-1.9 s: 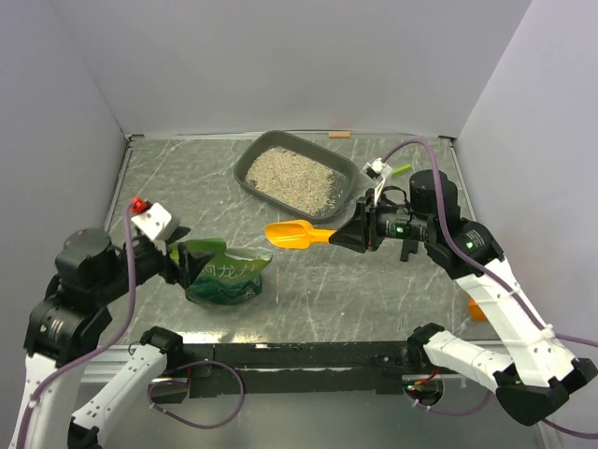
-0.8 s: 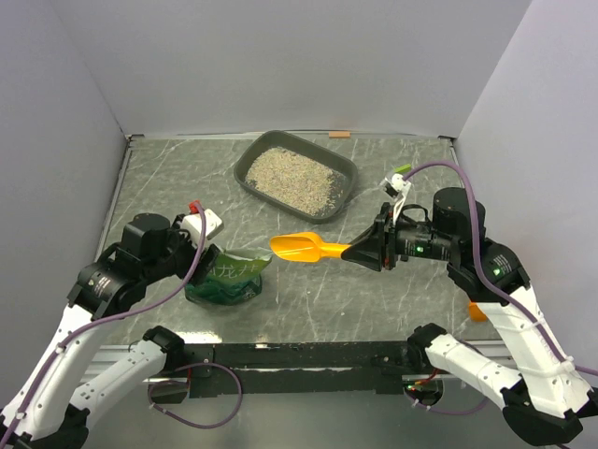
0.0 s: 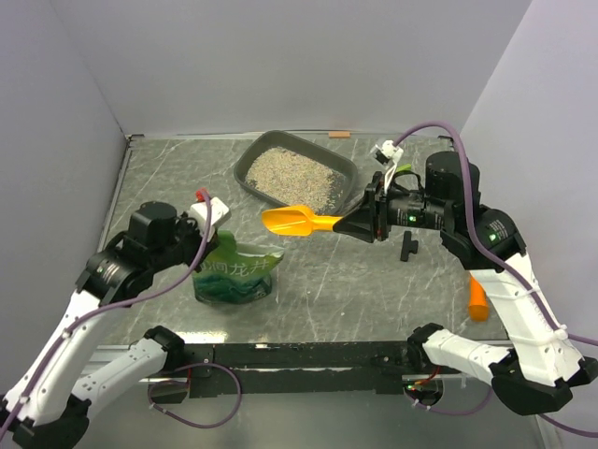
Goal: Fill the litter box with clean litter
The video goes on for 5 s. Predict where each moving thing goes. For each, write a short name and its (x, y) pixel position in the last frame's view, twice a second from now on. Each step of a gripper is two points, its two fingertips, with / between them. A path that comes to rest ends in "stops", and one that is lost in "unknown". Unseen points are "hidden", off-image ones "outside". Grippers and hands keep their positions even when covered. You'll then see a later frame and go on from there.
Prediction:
yellow plastic scoop: (301, 222) (308, 228) (309, 237) (305, 248) (295, 253) (285, 258) (276, 264) (271, 268) (267, 267) (268, 264) (282, 264)
green litter bag: (235, 271) (252, 271) (261, 271) (261, 271) (261, 273) (262, 275) (261, 277) (256, 278) (252, 277) (249, 277) (247, 277)
robot's left gripper: (217, 244)/(217, 244) (248, 244)/(248, 244) (247, 243)/(247, 243) (249, 243)/(249, 243) (255, 245)/(255, 245) (264, 251)/(264, 251) (254, 253)/(254, 253) (253, 254)/(253, 254) (250, 251)/(250, 251) (246, 251)/(246, 251) (244, 251)/(244, 251)
robot's right gripper: (334, 225)/(337, 220) (340, 227)/(344, 222) (336, 241)/(339, 236) (332, 248)/(335, 243) (313, 248)/(317, 244) (298, 257)/(303, 254) (279, 262)/(285, 261) (267, 271)/(271, 271) (267, 269)/(270, 270) (282, 264)/(284, 264) (302, 263)/(304, 264)

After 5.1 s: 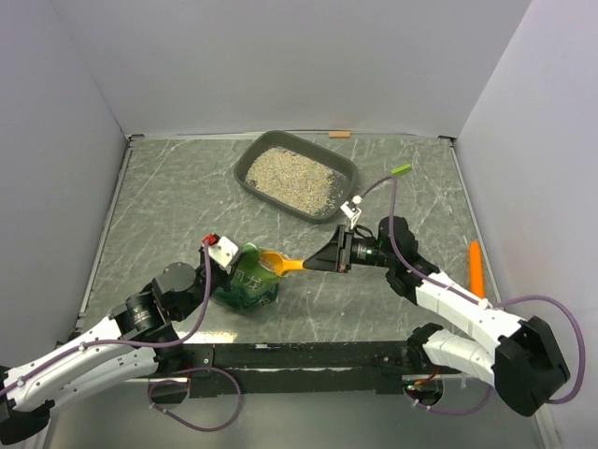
yellow plastic scoop: (283, 264) (288, 267) (290, 267) (293, 267) (296, 266) (295, 260) (289, 240) (286, 213) (306, 191) (322, 175) (339, 173)
robot's left gripper: (244, 251)/(244, 251) (244, 252)/(244, 252) (243, 252)/(243, 252) (245, 253)/(245, 253) (240, 251)/(240, 251) (232, 248)/(232, 248) (223, 243)/(223, 243) (224, 243)/(224, 243) (226, 242)/(226, 242) stops
robot's right gripper: (303, 263)/(305, 264) (313, 268)/(314, 270) (317, 269)/(318, 271) (324, 271)/(325, 273) (328, 273)/(328, 275) (327, 268)/(328, 271) (321, 248)/(321, 251) (308, 217)/(309, 221) (319, 191)/(320, 196) (335, 179)/(337, 184) (351, 183)/(357, 186)

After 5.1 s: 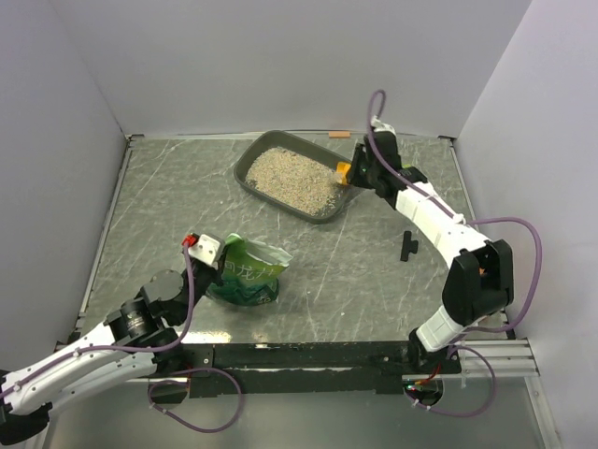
yellow plastic scoop: (345, 173) hidden (320, 182) (308, 218) (295, 255) (282, 261) (273, 265) (265, 271) (258, 276) (259, 277) (267, 277)
robot's left gripper: (229, 241)/(229, 241) (228, 242)/(228, 242) (232, 244)/(232, 244) (239, 248)/(239, 248) (240, 249)/(240, 249) (241, 251)/(241, 251) (242, 251)/(242, 251) (241, 255)/(241, 255) (244, 258)/(244, 258) stops
robot's right gripper: (348, 176)/(354, 177) (334, 178)/(341, 176) (337, 194)/(344, 191) (332, 254)/(336, 250) (322, 258)/(326, 254) (295, 255)/(300, 253) (271, 266)/(276, 264) (256, 277)/(260, 277) (256, 280)/(259, 282) (268, 279)/(270, 280) (282, 280)/(284, 281)

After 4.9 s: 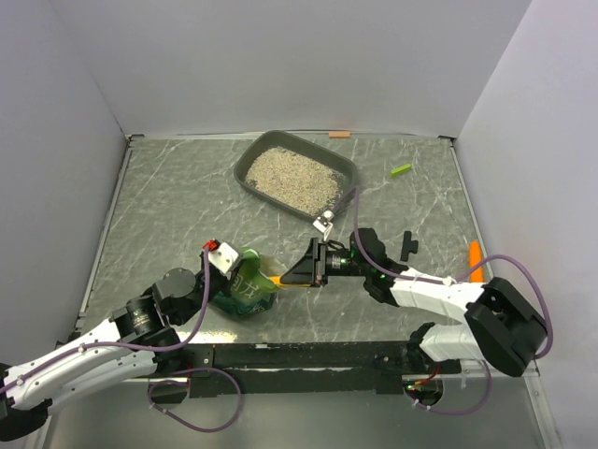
yellow plastic scoop: (265, 278) (281, 274) (290, 275) (298, 277) (302, 278) (304, 273) (302, 263) (298, 231) (293, 199) (296, 174) (311, 175)
robot's right gripper: (280, 280)/(282, 282) (301, 275)/(302, 276) (319, 279)/(320, 281) (327, 284)/(327, 286) (330, 286)/(330, 289) (334, 282)/(334, 284) (332, 272)/(333, 275) (327, 247)/(327, 251) (308, 204)/(309, 208) (309, 175)/(310, 179) (322, 180)/(325, 183)

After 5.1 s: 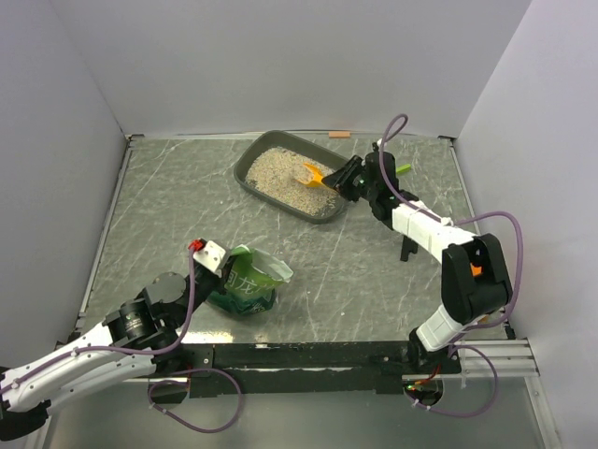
yellow plastic scoop: (313, 177) (342, 190) hidden (337, 188) (316, 224) (296, 260) (283, 270) (271, 272) (262, 277) stops
robot's right gripper: (325, 181)/(329, 184) (347, 192)/(353, 193) (330, 186)/(337, 184) (350, 207)/(357, 205) (334, 256)/(339, 252) (320, 263)/(325, 261) (293, 265)/(298, 264) (267, 270)/(273, 269) (258, 280)/(262, 280) (262, 282)/(265, 282) (272, 281)/(274, 282)

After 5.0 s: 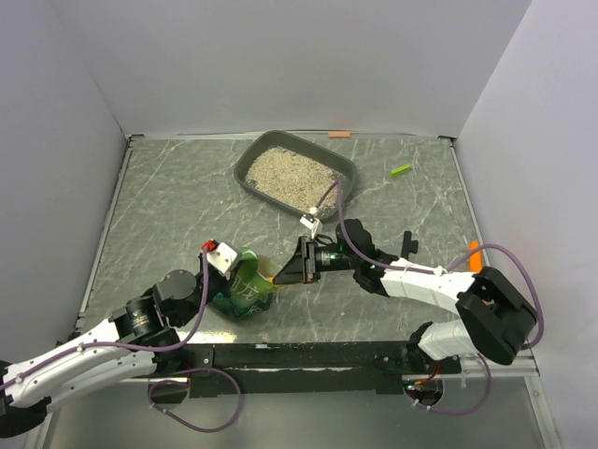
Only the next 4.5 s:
yellow plastic scoop: (262, 278) (277, 276) (287, 277) (294, 278) (296, 276) (297, 268) (297, 239) (296, 194) (301, 164) (315, 169)
robot's left gripper: (244, 257)/(244, 257) (243, 257)/(243, 257) (244, 257)/(244, 257) (244, 257)/(244, 257) (243, 256)/(243, 256) (238, 252)/(238, 252) (230, 247)/(230, 247) stops
robot's right gripper: (273, 281)/(275, 282) (294, 279)/(296, 279) (312, 284)/(313, 285) (321, 286)/(321, 287) (325, 287)/(325, 289) (327, 282)/(327, 284) (322, 266)/(322, 269) (315, 210)/(315, 215) (315, 168)/(317, 173) (324, 170)/(329, 173)

